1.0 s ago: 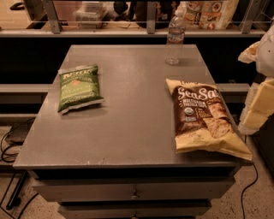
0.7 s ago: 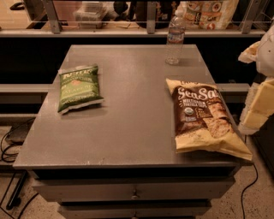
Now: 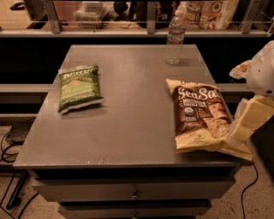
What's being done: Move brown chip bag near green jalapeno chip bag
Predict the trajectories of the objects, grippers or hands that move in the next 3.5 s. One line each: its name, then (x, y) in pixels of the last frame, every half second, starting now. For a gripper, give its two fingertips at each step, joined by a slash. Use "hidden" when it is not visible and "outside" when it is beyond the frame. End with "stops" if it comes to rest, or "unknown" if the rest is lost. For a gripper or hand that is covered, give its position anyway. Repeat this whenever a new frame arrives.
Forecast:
brown chip bag: (204, 118) (204, 118) (203, 119) (195, 113) (186, 107) (155, 101) (125, 96) (117, 91)
robot gripper: (232, 142)/(231, 74) (217, 149)/(220, 87) (205, 151)/(208, 102) (196, 132)/(196, 100) (188, 112)/(184, 98) (161, 99)/(156, 88) (132, 91)/(128, 80) (124, 86)/(120, 75)

